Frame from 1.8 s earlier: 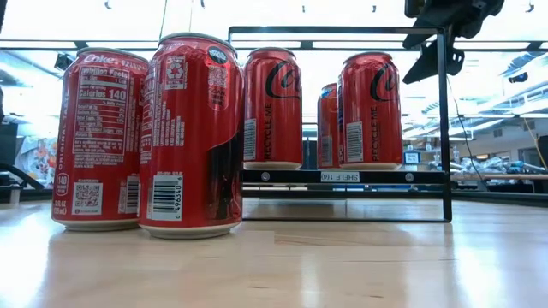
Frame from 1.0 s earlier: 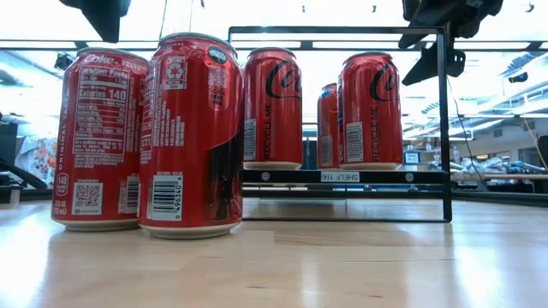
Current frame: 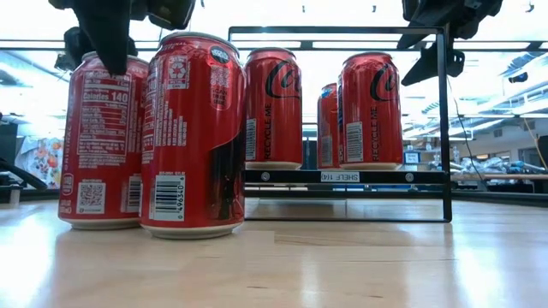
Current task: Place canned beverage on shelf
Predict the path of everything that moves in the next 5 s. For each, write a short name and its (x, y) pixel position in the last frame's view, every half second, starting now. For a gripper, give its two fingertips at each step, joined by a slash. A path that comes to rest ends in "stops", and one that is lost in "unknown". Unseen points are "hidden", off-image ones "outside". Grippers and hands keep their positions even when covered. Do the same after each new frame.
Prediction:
red Coke Original can: (106, 141) (110, 139) (118, 139) (115, 139) (125, 111) (145, 110) (153, 146) (160, 156) stops
robot's left gripper: (113, 115)/(114, 76) (141, 105)/(81, 82) (146, 102)/(84, 78) (148, 110)/(114, 83) (142, 102)/(103, 69) (156, 80)/(137, 49) (168, 119)/(135, 102) (172, 131)/(142, 112) (168, 117)/(154, 91) (133, 104)/(173, 79) (135, 102)/(195, 83)
robot's right gripper: (397, 50)/(402, 85) (397, 51)/(402, 85) (396, 50)/(401, 85) (396, 49)/(402, 85) (397, 48)/(402, 84) (388, 35)/(391, 70) (385, 34)/(390, 70) (386, 33)/(391, 70) (385, 33)/(391, 70) (387, 34)/(389, 69) (388, 38)/(386, 68)

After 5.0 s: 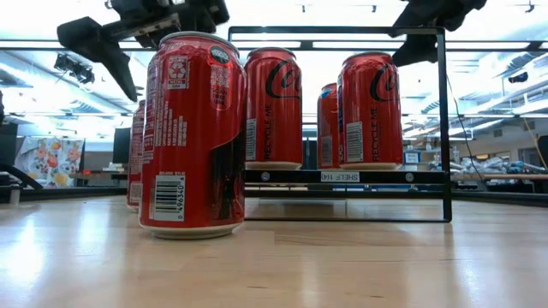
red Coke Original can: (159, 157) (159, 157) (151, 156) (147, 155) (146, 155) (158, 151) hidden hidden hidden hidden hidden
robot's left gripper: (135, 102)/(195, 83) (130, 120)/(192, 109) (124, 137)/(182, 132) (140, 138)/(173, 131) (159, 137)/(140, 126) (168, 138)/(156, 126) (192, 111)/(198, 93) (241, 102)/(251, 87) (270, 123)/(280, 111) (275, 128)/(283, 117) (277, 128)/(285, 115)
robot's right gripper: (388, 38)/(386, 68) (385, 32)/(382, 65) (383, 30)/(381, 64) (383, 31)/(381, 64) (383, 30)/(381, 64) (385, 30)/(381, 64) (378, 52)/(382, 80) (374, 67)/(382, 90) stops

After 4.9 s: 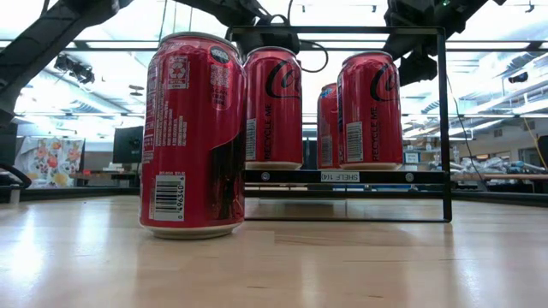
red can with black bottle graphic: (194, 137) (194, 137) (194, 137) (194, 137) (194, 137) (194, 137) (194, 137) (206, 134) (216, 132) (232, 117) (279, 62)
black metal shelf: (337, 125) (337, 125) (337, 125) (337, 125) (337, 125) (337, 125) (337, 125) (339, 125) (342, 126) (348, 127) (351, 127)
robot's left gripper: (276, 129)/(283, 117) (277, 135)/(285, 123) (284, 134)/(291, 123) (291, 120)/(299, 106) (289, 43)/(296, 11) outside (154, 40)/outside (177, 105)/(190, 66) (244, 112)/(265, 67) (247, 109)/(268, 59) (247, 90)/(284, 13)
robot's right gripper: (373, 70)/(382, 91) (372, 69)/(382, 91) (372, 68)/(381, 90) (372, 68)/(381, 90) (379, 47)/(385, 76) (392, 30)/(391, 61) (392, 22)/(389, 55) (408, 7)/(400, 48) (428, 21)/(416, 60) stops

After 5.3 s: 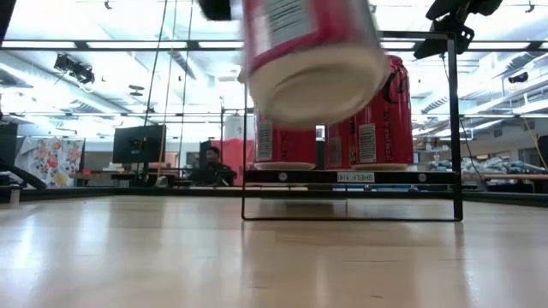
red can with black bottle graphic: (307, 13) (362, 4) (345, 27) (322, 63) (304, 106) (303, 123) (306, 129) stops
robot's left gripper: (294, 20)/outside outside (339, 17)/outside (314, 59)/(332, 39) (308, 104)/(323, 94) (310, 123)/(323, 115) (313, 132)/(324, 125) (324, 127)/(331, 122) (324, 126)/(333, 120) (322, 125)/(332, 118) (326, 88)/(338, 77)
robot's right gripper: (427, 19)/(416, 58) (413, 33)/(412, 63) (402, 44)/(411, 68) (391, 42)/(404, 66) (387, 46)/(402, 68) (386, 48)/(402, 69) (385, 48)/(401, 69) (385, 48)/(401, 69) (385, 47)/(401, 69) (385, 47)/(401, 69) (379, 58)/(391, 79)

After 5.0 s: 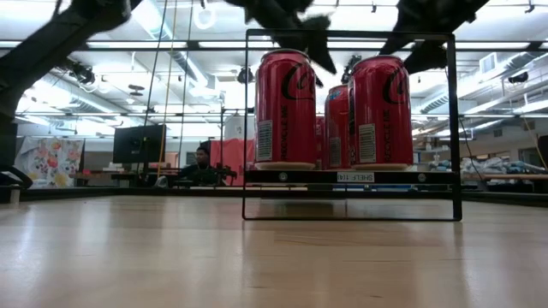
red can with black bottle graphic: (307, 130) (307, 130) (307, 130) (307, 130) (307, 130) (312, 130) (326, 130) (334, 131) (332, 131) (335, 131) (338, 131)
robot's left gripper: (326, 88)/(338, 77) (330, 55)/(337, 43) (306, 50)/(309, 40) (271, 46)/(277, 36) (270, 38)/(275, 28) (270, 38)/(276, 28) (264, 47)/(269, 37) (262, 55)/(267, 48) (271, 82)/(275, 73) (269, 87)/(273, 77) (257, 99)/(262, 90)
robot's right gripper: (379, 58)/(391, 79) (354, 74)/(362, 92) (342, 83)/(346, 96) (322, 105)/(328, 115) (313, 118)/(318, 127) (318, 121)/(320, 129) (329, 120)/(329, 129) (329, 124)/(333, 130) (326, 121)/(330, 128) (327, 122)/(331, 129) (325, 106)/(330, 116)

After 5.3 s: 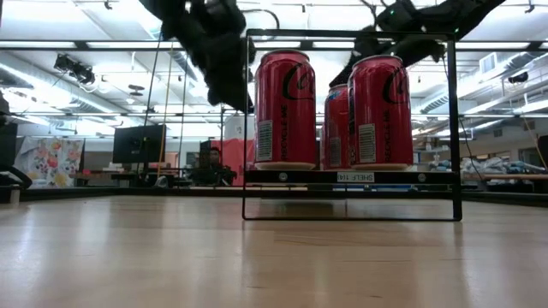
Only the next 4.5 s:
robot's left gripper: (249, 113)/(251, 106) (250, 142)/(256, 136) (263, 148)/(273, 138) (272, 159)/(285, 148) (271, 157)/(287, 148) (268, 156)/(284, 147) (266, 154)/(283, 146) (267, 152)/(284, 144) (259, 142)/(270, 129) (264, 153)/(269, 135)
robot's right gripper: (329, 85)/(335, 96) (352, 69)/(360, 83) (353, 71)/(362, 86) (353, 71)/(362, 86) (353, 71)/(362, 86) (354, 79)/(362, 95) (351, 84)/(359, 99) (354, 92)/(363, 107) (355, 83)/(362, 100) (355, 82)/(362, 99)

